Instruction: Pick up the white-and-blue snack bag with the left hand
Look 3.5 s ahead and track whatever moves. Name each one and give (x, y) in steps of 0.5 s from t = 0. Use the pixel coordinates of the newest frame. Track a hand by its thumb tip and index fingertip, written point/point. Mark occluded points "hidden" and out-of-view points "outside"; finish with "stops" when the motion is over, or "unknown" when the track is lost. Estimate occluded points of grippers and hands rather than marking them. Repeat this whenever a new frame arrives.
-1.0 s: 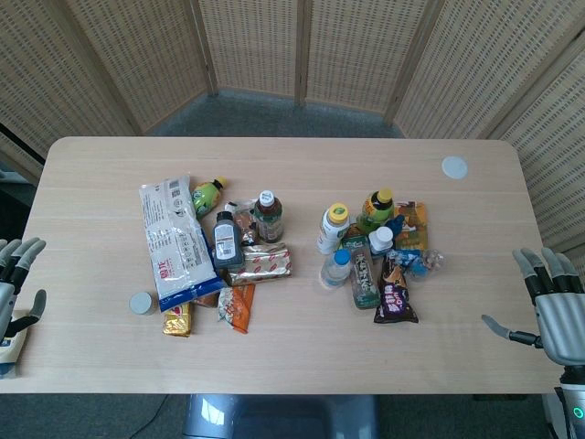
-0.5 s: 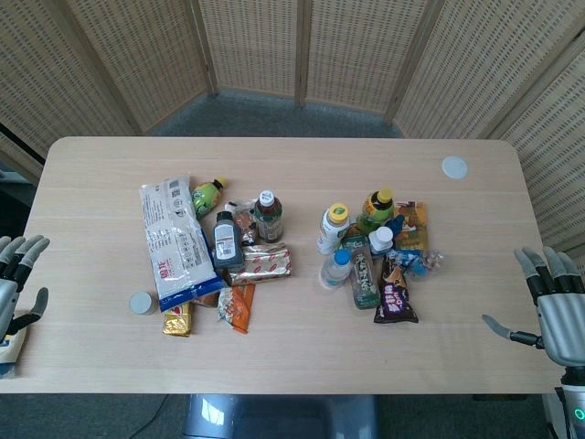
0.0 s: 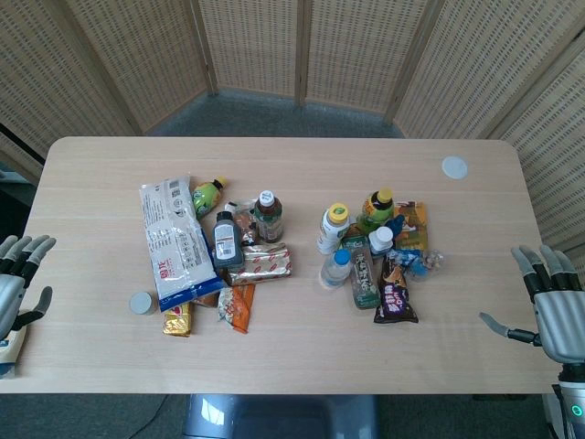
white-and-blue snack bag: (177, 241) (177, 241) (177, 241) (177, 241) (179, 240) (159, 236) (130, 205) (94, 179)
green bottle with yellow cap: (196, 208) (196, 208) (196, 208) (196, 208) (196, 208) (191, 205) (182, 198) (180, 198)
left robot hand: (48, 287)/(55, 240) (79, 299)/(88, 236) (115, 288)/(130, 230) (149, 280)/(166, 226) (164, 276)/(188, 221) (165, 262)/(175, 234) (132, 228)/(133, 191) (90, 206)/(86, 161)
right robot hand: (480, 314)/(512, 249) (484, 316)/(518, 251) (488, 315)/(523, 251) (495, 317)/(535, 253) (505, 319)/(547, 255) (505, 318)/(548, 254) (502, 318)/(544, 254) (497, 317)/(537, 254)

